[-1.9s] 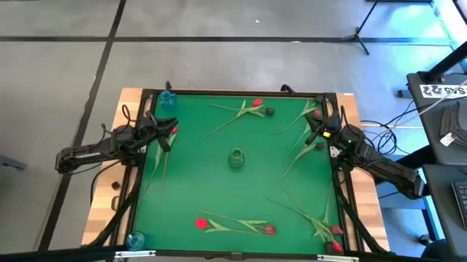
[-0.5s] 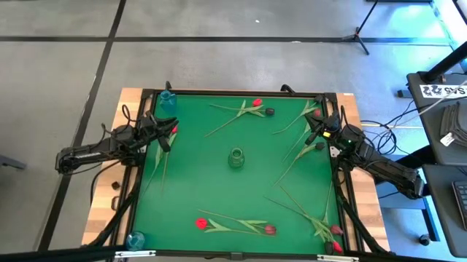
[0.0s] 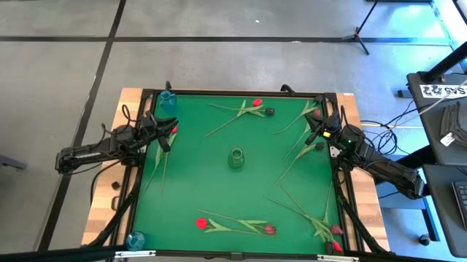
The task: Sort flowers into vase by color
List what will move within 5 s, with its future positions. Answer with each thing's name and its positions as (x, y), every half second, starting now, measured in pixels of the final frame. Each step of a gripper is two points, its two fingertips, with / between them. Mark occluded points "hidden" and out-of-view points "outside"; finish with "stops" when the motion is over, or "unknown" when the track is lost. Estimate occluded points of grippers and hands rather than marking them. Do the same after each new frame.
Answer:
robot's right gripper: (305, 115)/(305, 115) (305, 115)/(305, 115) (308, 112)/(308, 111) (303, 117)/(303, 117) (297, 122)/(297, 122) (287, 127)/(287, 127) (293, 115)/(299, 115) (298, 107)/(306, 112) (304, 109)/(309, 114) (301, 113)/(306, 116) (300, 111)/(305, 114)

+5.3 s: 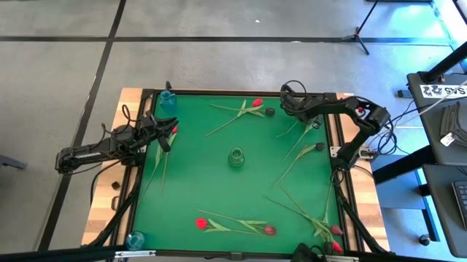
black tulip: (301, 116) (291, 113) (266, 110) (248, 123) (240, 128) (234, 135) (233, 142) (232, 148) (237, 151) (242, 154) (247, 156)
robot's right gripper: (303, 114)/(307, 117) (299, 110)/(300, 110) (259, 115)/(259, 114) (247, 129)/(247, 128) (236, 127)/(236, 127) (230, 133)/(230, 132) (226, 142)/(226, 141) (233, 151)/(235, 147) (235, 157)/(240, 148) (244, 159)/(249, 147) (265, 153)/(271, 142)

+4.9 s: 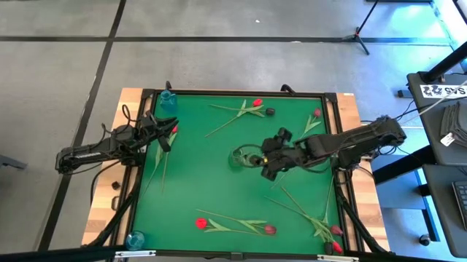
black tulip: (299, 158) (299, 158) (299, 158) (298, 158) (296, 155) (293, 144) (275, 131) (256, 117) (242, 113) (235, 123) (230, 129)
robot's right gripper: (260, 156)/(266, 145) (290, 142)/(301, 141) (293, 151)/(303, 154) (300, 150)/(305, 154) (299, 145)/(300, 146) (288, 137)/(288, 137) (263, 114)/(263, 114) (246, 104)/(247, 103) (237, 120)/(237, 120) (230, 128)/(230, 127) (228, 137)/(228, 132)

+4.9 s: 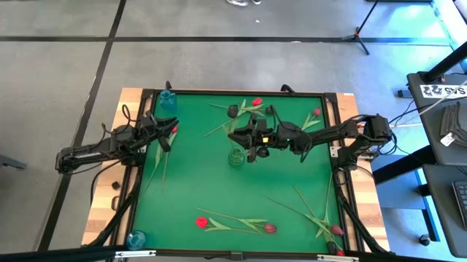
black tulip: (233, 128) (221, 134) (223, 148) stops
black tulip: (248, 110) (248, 110) (248, 110) (248, 110) (248, 110) (252, 110) (255, 112) (262, 115) (264, 114) (255, 101) (244, 110)
robot's right gripper: (228, 135)/(228, 131) (219, 141)/(220, 132) (225, 139)/(227, 128) (255, 99)/(263, 95) (256, 107)/(264, 110) (261, 105)/(267, 111) (272, 104)/(275, 108) (275, 108)/(276, 109) (274, 97)/(274, 97) (253, 87)/(253, 87) (244, 103)/(244, 103)

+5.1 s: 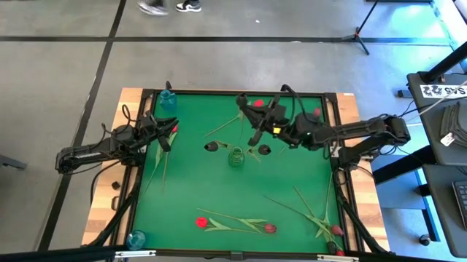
black tulip: (242, 114) (236, 125) (236, 130) (236, 134) (237, 137) (239, 136) (242, 136) (245, 137) (246, 138) (243, 133) (235, 126)
robot's right gripper: (240, 106)/(240, 105) (233, 118)/(233, 118) (227, 132)/(227, 132) (228, 136)/(231, 129) (232, 142)/(235, 133) (238, 145)/(241, 137) (246, 141)/(250, 132) (245, 139)/(249, 131) (252, 139)/(255, 130) (262, 130)/(267, 122) (287, 131)/(293, 124)

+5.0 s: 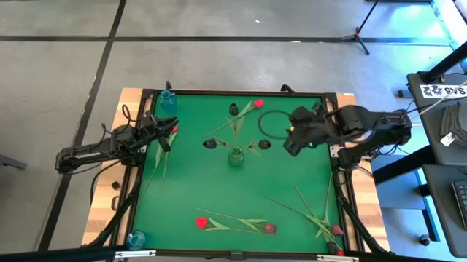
black tulip: (327, 223) (327, 223) (327, 223) (325, 224) (322, 224) (316, 223) (297, 209) (296, 189) (289, 174) stops
dark pink tulip: (310, 218) (310, 218) (310, 218) (311, 220) (312, 222) (310, 221) (297, 204) (291, 182) (285, 160) (284, 156) (284, 156)
red tulip: (323, 229) (323, 229) (323, 229) (321, 231) (320, 233) (318, 235) (314, 237) stops
robot's right gripper: (287, 131)/(293, 124) (294, 164)/(300, 156) (309, 211)/(316, 207) (319, 220)/(328, 218) (319, 227)/(325, 225) (305, 226)/(306, 225) (291, 207)/(292, 206) (291, 179)/(292, 179) (288, 179)/(298, 175) (306, 173)/(306, 164) (306, 169)/(308, 164)

